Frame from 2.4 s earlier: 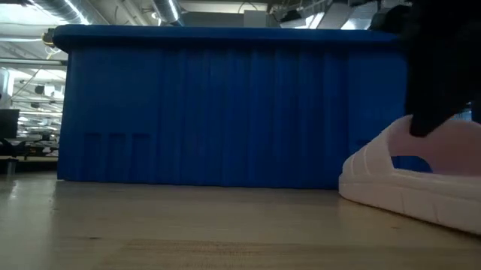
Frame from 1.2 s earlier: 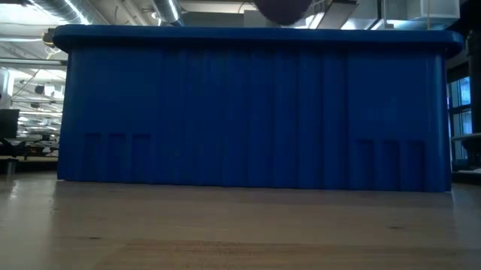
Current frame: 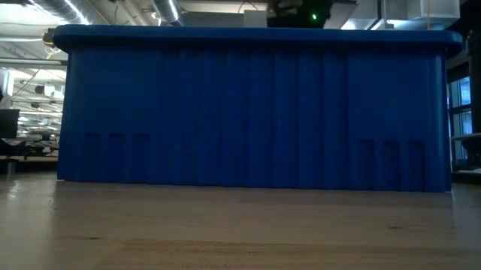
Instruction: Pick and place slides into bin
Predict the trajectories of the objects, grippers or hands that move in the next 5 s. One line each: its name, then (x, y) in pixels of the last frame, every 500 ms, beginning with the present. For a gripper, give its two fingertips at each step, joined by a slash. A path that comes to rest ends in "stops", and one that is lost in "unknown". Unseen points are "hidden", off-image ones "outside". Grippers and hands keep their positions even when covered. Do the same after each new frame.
right gripper: (284, 101)/(293, 101) (282, 109)/(293, 109) (280, 116)/(293, 116) (278, 124)/(293, 124) (278, 124)/(293, 124) (279, 124)/(294, 124) (279, 124)/(296, 124) (276, 125)/(302, 125) (274, 126)/(302, 126) (272, 128)/(301, 128) (271, 131)/(301, 131)

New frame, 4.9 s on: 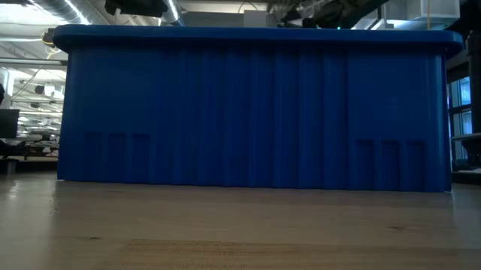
right gripper: (271, 129)/(301, 129) (271, 135)/(301, 135) (271, 135)/(301, 135) (273, 135)/(303, 135) (275, 136)/(305, 136) (275, 131)/(305, 131) (274, 121)/(304, 121) (278, 104)/(308, 104) (298, 71)/(328, 71) (326, 52)/(356, 52) (344, 59)/(372, 59)

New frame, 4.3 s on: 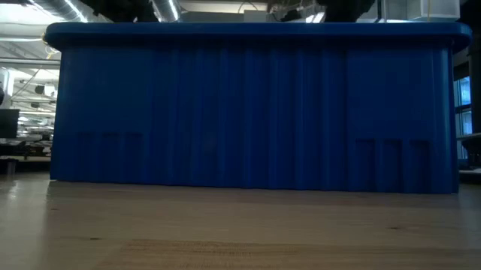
right gripper: (319, 49)/(349, 49) (337, 56)/(365, 56) (354, 63)/(381, 63) (372, 75)/(398, 75) (391, 89)/(417, 89) (403, 103)/(429, 103) (407, 116)/(433, 116) (409, 129)/(435, 129) (413, 135)/(439, 135) (413, 137)/(440, 137) (407, 132)/(434, 132)

